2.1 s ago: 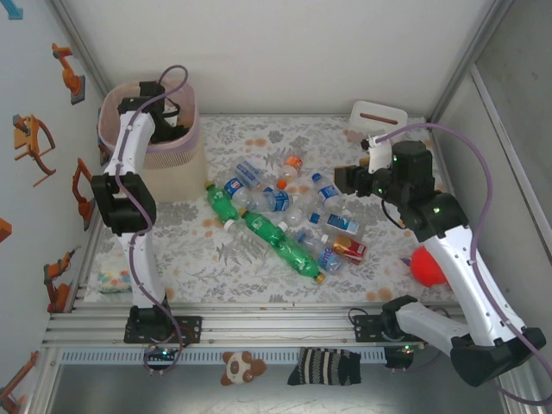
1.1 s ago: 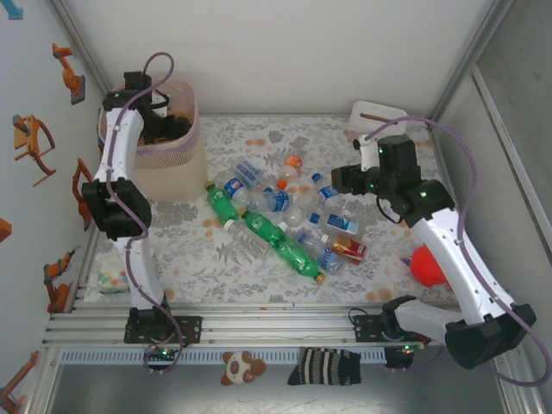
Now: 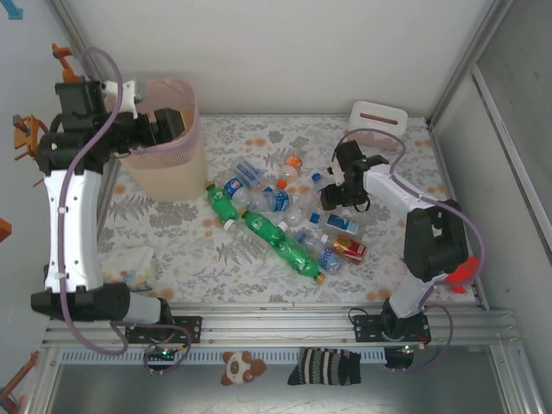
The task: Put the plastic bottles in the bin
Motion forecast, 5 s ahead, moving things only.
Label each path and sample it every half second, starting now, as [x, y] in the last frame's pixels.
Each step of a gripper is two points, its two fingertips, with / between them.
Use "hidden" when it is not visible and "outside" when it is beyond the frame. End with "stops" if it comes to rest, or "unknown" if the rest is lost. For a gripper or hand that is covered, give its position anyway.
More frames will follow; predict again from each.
clear water bottle with blue cap and label: [328, 193] [328, 193] [329, 191] [323, 179] [318, 167] [313, 164] [314, 161] [316, 159] [315, 158] [274, 136] [210, 99]
robot's left gripper: [161, 125]/[184, 122] [172, 145]/[190, 140] [179, 147]/[197, 142] [206, 150]/[222, 146] [253, 150]/[271, 149] [294, 149]/[312, 151] [307, 158]/[325, 161] [315, 158]/[328, 160] [316, 158]/[328, 159] [284, 149]/[297, 151] [203, 98]/[221, 100]
robot's right gripper: [327, 205]/[346, 202] [325, 205]/[343, 202] [332, 205]/[347, 203] [329, 186]/[344, 185] [316, 180]/[328, 177] [308, 185]/[320, 181] [308, 184]/[320, 180] [309, 180]/[321, 175] [309, 181]/[325, 175] [314, 182]/[334, 174] [317, 178]/[337, 171]

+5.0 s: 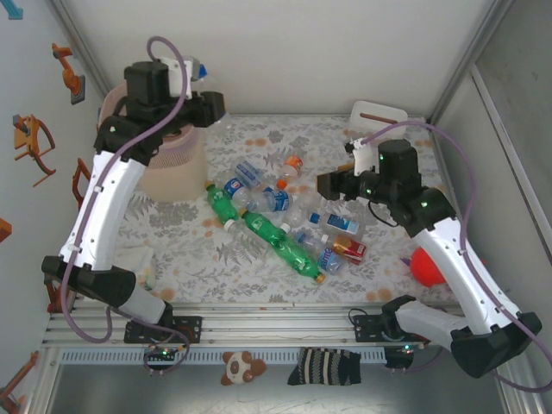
clear water bottle with blue cap and label: [210, 99] [182, 108] [154, 117] hidden hidden hidden hidden hidden hidden hidden hidden
clear bottle with orange cap and label: [291, 168] [291, 168] [291, 168] [291, 168] [291, 168] [291, 168] [291, 168] [291, 168] [290, 168] [290, 167] [293, 153]
robot's left gripper: [205, 98]/[222, 101] [146, 96]/[166, 98] [139, 123]/[157, 122] [153, 148]/[171, 147] [155, 153]/[176, 151] [147, 137]/[168, 133] [139, 122]/[158, 116] [137, 116]/[153, 109] [141, 114]/[156, 108] stops
robot's right gripper: [317, 178]/[337, 171] [317, 175]/[338, 168] [319, 177]/[340, 170] [321, 177]/[342, 170] [321, 177]/[343, 173] [309, 165]/[330, 165] [290, 163]/[312, 165] [281, 175]/[297, 180] [278, 177]/[290, 182] [280, 179]/[289, 183] [285, 181]/[292, 184]

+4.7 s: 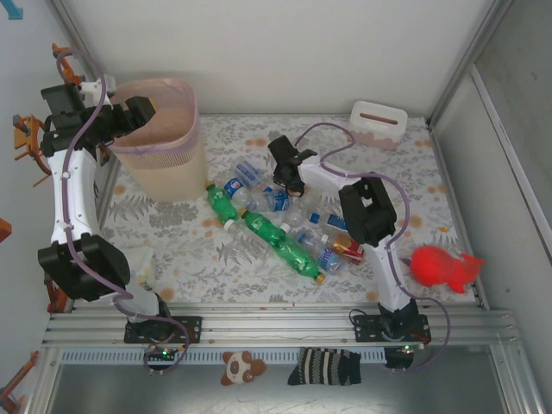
clear bottle with orange cap and label: [290, 167] [296, 144] [298, 123] [287, 116] [276, 120] [274, 123] [274, 124] [275, 125] [239, 105] [170, 100] [134, 110]
robot's left gripper: [141, 115]/[156, 108] [142, 115]/[156, 108] [167, 99]/[183, 98] [227, 100]/[244, 107] [262, 116]/[279, 130] [267, 107]/[282, 121] [268, 101]/[280, 113] [270, 103]/[279, 112] [232, 85]/[248, 92] [146, 63]/[169, 65] [119, 90]/[142, 90]
robot's right gripper: [282, 180]/[290, 184] [289, 177]/[296, 180] [295, 155]/[303, 156] [287, 153]/[294, 151] [278, 160]/[283, 155] [279, 165]/[283, 159] [279, 166]/[283, 160] [280, 168]/[286, 159] [289, 174]/[302, 159] [292, 176]/[306, 161] [294, 175]/[308, 161]

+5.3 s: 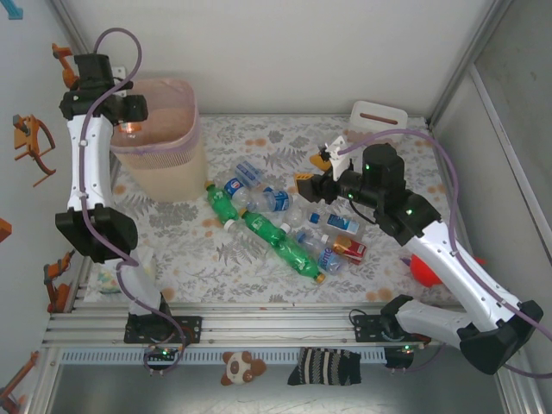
robot's left gripper: [119, 110]/[140, 109] [140, 146]/[158, 145] [142, 151]/[165, 148] [136, 132]/[162, 129] [132, 108]/[160, 104] [157, 130]/[181, 126] [190, 165]/[211, 161] [194, 169]/[215, 165] [195, 170]/[216, 167] stops
robot's right gripper: [295, 177]/[310, 162] [295, 177]/[310, 162] [297, 177]/[313, 163] [306, 177]/[323, 165] [317, 188]/[334, 180] [325, 215]/[339, 211] [303, 221]/[315, 224] [284, 224]/[295, 230] [289, 207]/[306, 218] [286, 209]/[304, 220] [285, 209]/[301, 220]

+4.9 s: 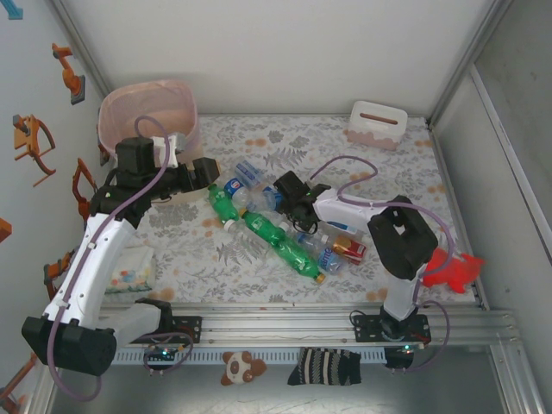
unlabelled clear bottle with white cap: [299, 209] [298, 206] [303, 195] [302, 171] [295, 167] [291, 166] [289, 172] [291, 171] [292, 171] [254, 150] [206, 124]
robot's left gripper: [198, 172]/[218, 168] [200, 172]/[220, 169] [203, 173]/[223, 170] [219, 158]/[237, 160] [251, 139]/[262, 152] [285, 142]/[293, 160] [291, 146]/[290, 168] [293, 153]/[289, 175] [295, 155]/[293, 172] [292, 152]/[294, 166] [226, 117]/[239, 123]
robot's right gripper: [285, 209]/[301, 220] [285, 211]/[300, 222] [291, 202]/[306, 211] [291, 181]/[309, 180] [286, 179]/[301, 168] [280, 184]/[292, 169] [279, 195]/[287, 178] [281, 194]/[289, 176] [282, 194]/[289, 177] [285, 193]/[297, 174] [304, 184]/[324, 168]

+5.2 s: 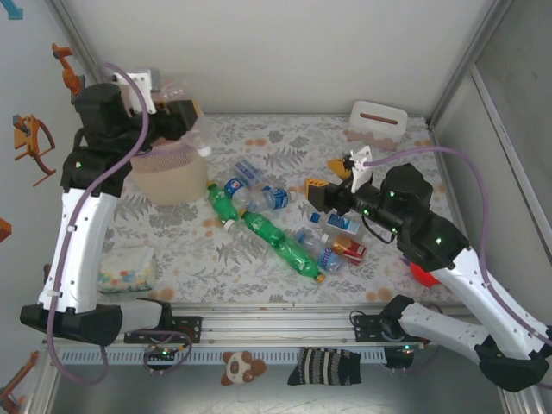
unlabelled clear bottle with white cap: [187, 114] [156, 108] [157, 112] [162, 124] [161, 134] [161, 141] stops
robot's left gripper: [179, 103]/[195, 105] [135, 104]/[147, 93] [144, 116]/[147, 99] [151, 136]/[151, 120] [157, 149]/[156, 126] [151, 134]/[149, 108] [142, 112]/[142, 82] [149, 128]/[155, 101] [151, 150]/[159, 125] [154, 153]/[162, 128] [155, 152]/[163, 127]
robot's right gripper: [307, 180]/[328, 165] [305, 180]/[326, 165] [309, 179]/[330, 164] [314, 178]/[336, 163] [312, 180]/[335, 165] [313, 183]/[336, 169] [312, 192]/[329, 179] [308, 208]/[319, 196] [308, 218]/[317, 207] [312, 222]/[318, 213] [318, 214]/[322, 208]

